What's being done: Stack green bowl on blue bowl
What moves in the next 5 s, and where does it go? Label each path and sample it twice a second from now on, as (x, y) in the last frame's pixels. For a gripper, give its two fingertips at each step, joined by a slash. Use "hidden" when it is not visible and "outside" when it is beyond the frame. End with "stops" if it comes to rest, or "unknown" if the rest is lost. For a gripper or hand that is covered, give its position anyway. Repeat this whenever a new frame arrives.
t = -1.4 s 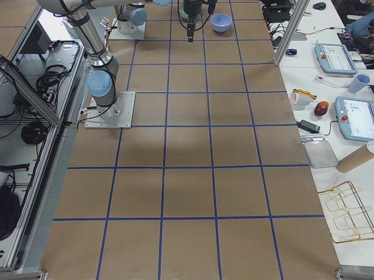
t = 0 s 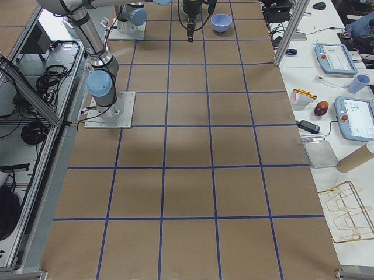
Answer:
green bowl: (191, 8) hidden hidden (209, 3) (218, 6) (222, 9) (223, 11) (224, 12) (223, 16) (221, 20) (221, 20)
right gripper: (190, 6)/(190, 3) outside outside (206, 2)/(206, 0) (215, 5)/(215, 3) (219, 8)/(219, 6) (221, 10)/(221, 8) (221, 12)/(221, 9) (221, 13)/(221, 8) (221, 13)/(221, 8) outside

